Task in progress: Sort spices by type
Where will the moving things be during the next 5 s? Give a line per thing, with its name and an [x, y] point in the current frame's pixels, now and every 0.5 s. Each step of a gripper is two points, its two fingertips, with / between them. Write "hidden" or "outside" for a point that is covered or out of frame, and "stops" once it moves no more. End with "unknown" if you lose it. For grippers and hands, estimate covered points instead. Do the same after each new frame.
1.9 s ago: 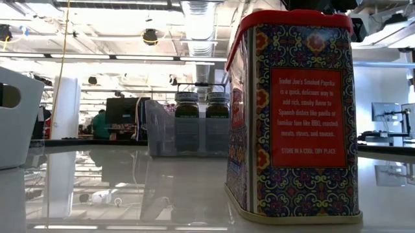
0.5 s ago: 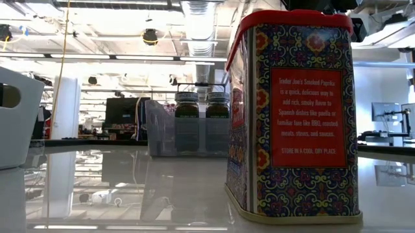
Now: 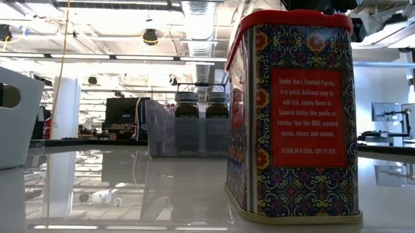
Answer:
robot's left gripper: outside outside outside outside [85, 18]/outside [126, 47]/[111, 29] [83, 73]/[68, 60] [67, 71]/[48, 59] [56, 78]/[33, 67] [60, 75]/[38, 64] [61, 75]/[38, 64]
robot's right gripper: [288, 58]/[311, 80] [288, 58]/[311, 80] [288, 58]/[311, 80] [290, 59]/[310, 80] [300, 60]/[316, 80] [323, 53]/[339, 77] [302, 26]/[341, 62] outside/[270, 30] [218, 3]/[327, 34] outside/[369, 29] outside/[341, 29]

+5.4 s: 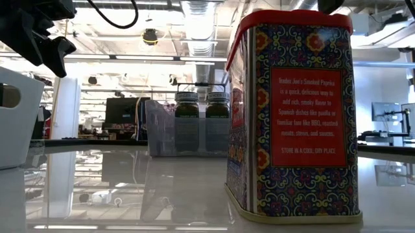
patterned smoked paprika tin with red lid: [293, 116] [293, 116] [291, 116] [279, 116] [259, 99] hidden hidden hidden hidden hidden hidden
robot's left gripper: [61, 75]/[39, 64] [61, 75]/[39, 64] [61, 75]/[38, 64] [63, 75]/[41, 64] [64, 75]/[42, 65] [65, 75]/[43, 64] [66, 74]/[45, 62] [66, 74]/[46, 62] [66, 74]/[47, 62] [68, 74]/[50, 62] [69, 74]/[51, 63]
robot's right gripper: outside/[346, 30] outside/[347, 30] [189, 62]/[338, 103] [210, 95]/[317, 117] [222, 99]/[302, 116] outside/[303, 15] outside outside outside outside outside

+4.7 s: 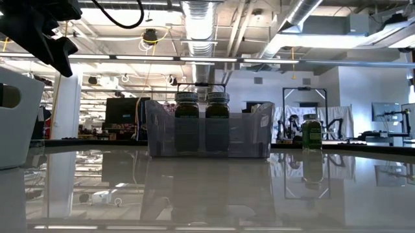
robot's left gripper: [68, 74]/[50, 63] [71, 74]/[53, 64] [72, 74]/[55, 65] [72, 74]/[55, 65] stops
robot's right gripper: outside outside outside outside outside outside outside outside outside outside [356, 10]/[354, 41]

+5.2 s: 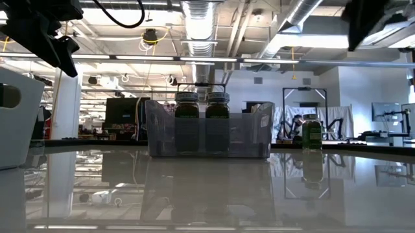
glass spice jar with green label: hidden hidden hidden hidden hidden [372, 44] [294, 31] [246, 58] [225, 94] [213, 104] [201, 106]
robot's right gripper: [366, 36]/[355, 58] outside/[398, 82] outside outside outside outside/[410, 75] [307, 21]/[302, 34] [252, 53]/[251, 63] [241, 94]/[240, 100] [212, 99]/[214, 105] [193, 101]/[196, 107]

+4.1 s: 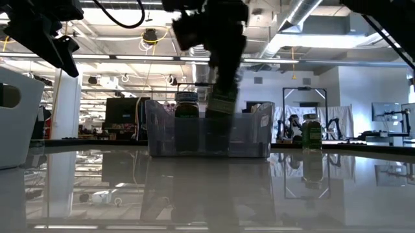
glass spice jar with green label: [222, 102] [210, 104] [199, 107] [187, 109] [184, 108] [181, 107] [182, 107] [189, 117] [188, 119] [185, 120] [184, 120]
robot's right gripper: [233, 99]/[232, 105] [210, 100]/[212, 106] [194, 102]/[197, 108] [185, 99]/[189, 106] [177, 96]/[183, 105] [175, 95]/[182, 104] [177, 96]/[183, 105] [181, 105]/[184, 112] [179, 110]/[184, 116] stops

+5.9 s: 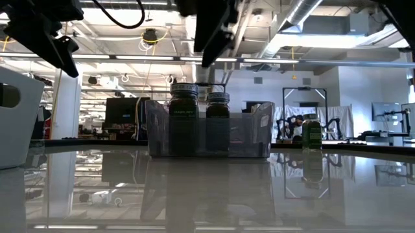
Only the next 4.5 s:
robot's left gripper: [75, 75]/[61, 66] [77, 73]/[65, 63] [108, 75]/[101, 68] [172, 63]/[175, 61] [209, 83]/[208, 82] [213, 116]/[211, 116] [213, 122]/[211, 123] [213, 129]/[211, 129] [207, 129]/[206, 129] [191, 68]/[192, 66]
robot's right gripper: [198, 63]/[206, 78] [210, 33]/[226, 53] [292, 31]/[308, 40] [362, 43]/[371, 56] [317, 61]/[334, 78] [302, 70]/[322, 85] [298, 73]/[318, 86] [296, 72]/[316, 86] [293, 73]/[313, 87] [294, 75]/[312, 87]

